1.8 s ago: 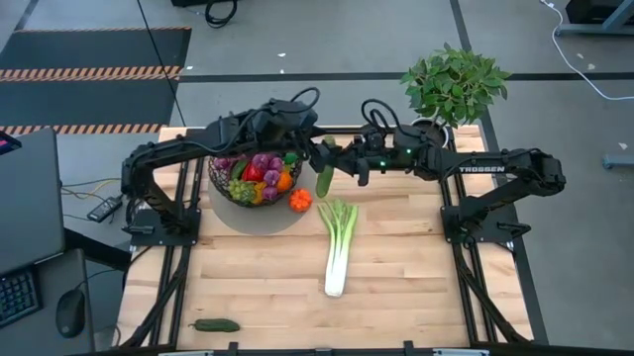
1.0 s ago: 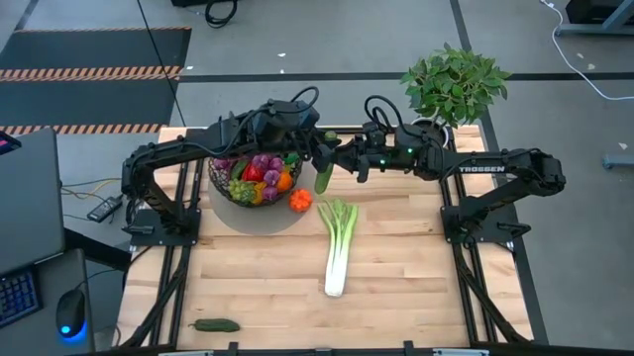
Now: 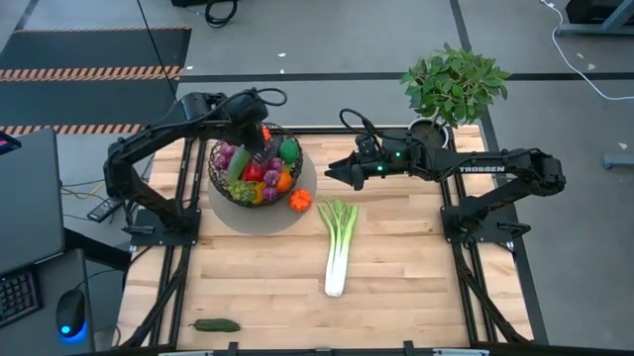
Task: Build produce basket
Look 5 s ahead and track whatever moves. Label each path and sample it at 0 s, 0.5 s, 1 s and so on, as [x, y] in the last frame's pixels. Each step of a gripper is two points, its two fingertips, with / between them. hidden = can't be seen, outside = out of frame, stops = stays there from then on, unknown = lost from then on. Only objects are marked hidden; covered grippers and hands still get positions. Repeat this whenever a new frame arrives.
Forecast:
dark green cucumber: [216, 325] [216, 325] [216, 325] [216, 325] [216, 325] [216, 325] [216, 325] [216, 325] [216, 325] [216, 319] [234, 278]
robot's left gripper: [254, 135]/[261, 141] [246, 128]/[260, 143] [253, 184]/[261, 202] [248, 219]/[253, 239] [208, 260]/[210, 281] [197, 286]/[194, 308] [206, 308]/[201, 329] [206, 314]/[203, 334] [210, 313]/[208, 333] [210, 316]/[210, 323] [219, 299]/[221, 305]
robot's right gripper: [325, 173]/[329, 167] [325, 174]/[329, 167] [329, 180]/[333, 174] [333, 194]/[336, 187] [333, 194]/[336, 186] [327, 179]/[334, 176] [327, 186]/[333, 185] [327, 193]/[333, 192] [328, 195]/[335, 193] [328, 194]/[335, 190] [329, 188]/[335, 183]

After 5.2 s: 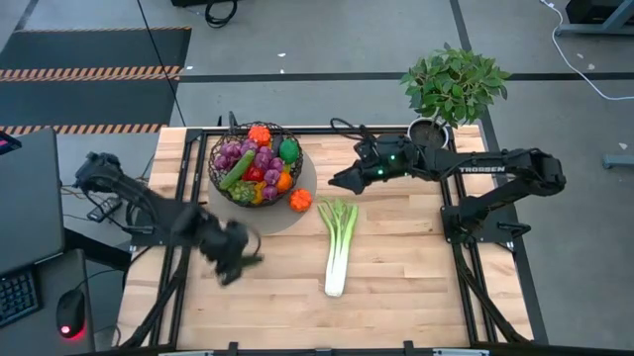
dark green cucumber: [241, 261] [247, 189] [247, 174] stops
robot's left gripper: [232, 267]/[234, 273] [237, 184]/[244, 187] [242, 167]/[257, 176] [271, 157]/[284, 165] [297, 194]/[304, 206] [308, 184]/[308, 200] [304, 190]/[302, 207] [305, 193]/[300, 210] [308, 197]/[305, 207] [315, 193]/[314, 197] [315, 192]/[312, 199]
robot's right gripper: [329, 182]/[334, 177] [332, 171]/[335, 166] [332, 155]/[338, 153] [346, 182]/[354, 178] [376, 193]/[381, 184] [379, 180]/[388, 175] [379, 186]/[387, 180] stops

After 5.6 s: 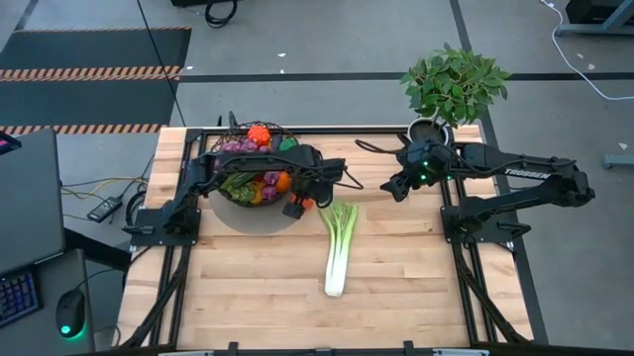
small orange pumpkin: [301, 200] [299, 201] [295, 203] [303, 192] [307, 177] [294, 151] [287, 145] [276, 135] stops
robot's left gripper: [305, 192]/[297, 212] [308, 187]/[299, 209] [300, 191]/[292, 212] [300, 189]/[292, 210] [318, 162]/[317, 184] [289, 135]/[300, 155] [279, 129]/[291, 148] [272, 123]/[285, 141] [268, 118]/[280, 137] [267, 115]/[278, 137] [276, 129]/[291, 149]

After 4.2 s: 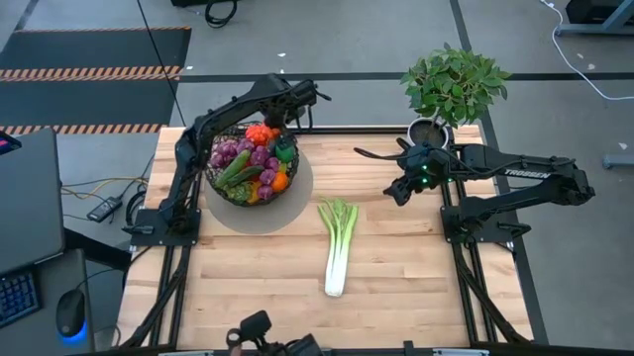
celery bunch: [338, 246] [338, 246] [338, 246] [338, 246] [338, 246] [338, 246] [338, 246] [329, 239] [304, 211] [268, 162] [254, 143]
robot's left gripper: [269, 117]/[279, 137] [270, 122]/[283, 142] [283, 143]/[300, 162] [307, 196]/[331, 208] [319, 238]/[345, 245] [326, 256]/[350, 260] [329, 259]/[352, 265] [330, 259]/[338, 262] [303, 227]/[309, 230] [259, 170]/[266, 172] [246, 156]/[256, 162]
robot's right gripper: [384, 192]/[393, 185] [384, 190]/[393, 182] [386, 191]/[396, 183] [395, 205]/[404, 196] [406, 214]/[414, 205] [422, 239]/[430, 231] [425, 246]/[433, 238] [424, 246]/[432, 236] [418, 236]/[427, 227] [405, 219]/[413, 209] [401, 213]/[410, 204]

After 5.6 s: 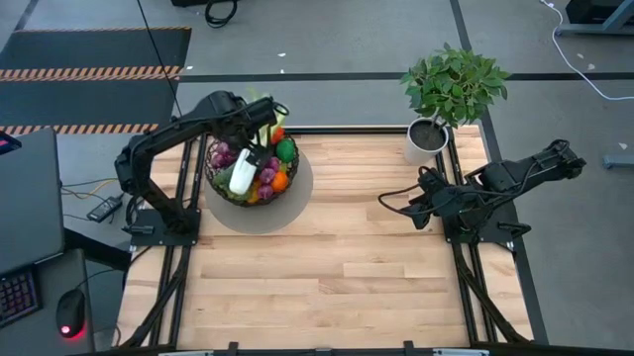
robot's left gripper: [235, 143]/[253, 157] [242, 143]/[259, 158] [265, 145]/[278, 158] [256, 142]/[268, 155] [308, 129]/[316, 137] [307, 149]/[308, 149] [260, 171]/[260, 171] [236, 182]/[236, 182] [242, 195]/[242, 196] [250, 207]/[250, 208] [250, 206]/[250, 208]
robot's right gripper: [400, 211]/[409, 203] [393, 196]/[403, 191] [383, 184]/[394, 181] [380, 187]/[390, 183] [365, 154]/[368, 151] [386, 157]/[385, 155] [396, 169]/[396, 169] [396, 168]/[396, 168] [391, 175]/[391, 175] [387, 200]/[387, 200] [388, 210]/[388, 209]

